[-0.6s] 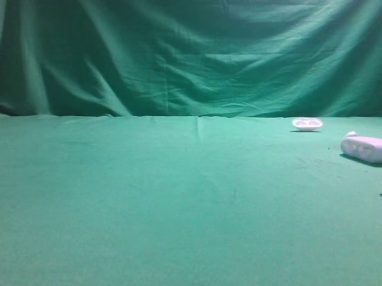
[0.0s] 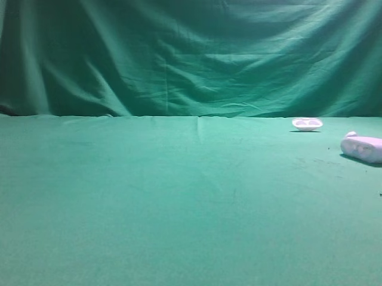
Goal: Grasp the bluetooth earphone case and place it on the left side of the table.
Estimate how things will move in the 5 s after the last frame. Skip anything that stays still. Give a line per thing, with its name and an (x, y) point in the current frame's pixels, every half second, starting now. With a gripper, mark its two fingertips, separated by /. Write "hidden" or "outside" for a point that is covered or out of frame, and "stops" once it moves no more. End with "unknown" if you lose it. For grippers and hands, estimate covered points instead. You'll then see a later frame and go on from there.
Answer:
white earphone case: (364, 150) (364, 150) (364, 150) (364, 150) (364, 150) (364, 150) (365, 150) (353, 135) (264, 74) (97, 74) (45, 129)
black robot gripper: outside outside outside outside outside outside (339, 149)/(381, 148) (331, 143)/(368, 139) (243, 79)/(280, 73) (75, 77)/(114, 78) (22, 136)/(65, 135)

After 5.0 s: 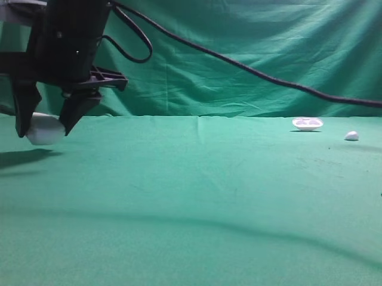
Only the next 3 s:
white earphone case: (45, 129) (57, 137) (64, 142) stops
black robot gripper: (22, 136)/(65, 135) (43, 61)/(68, 61) (57, 16)/(70, 17) outside outside outside outside

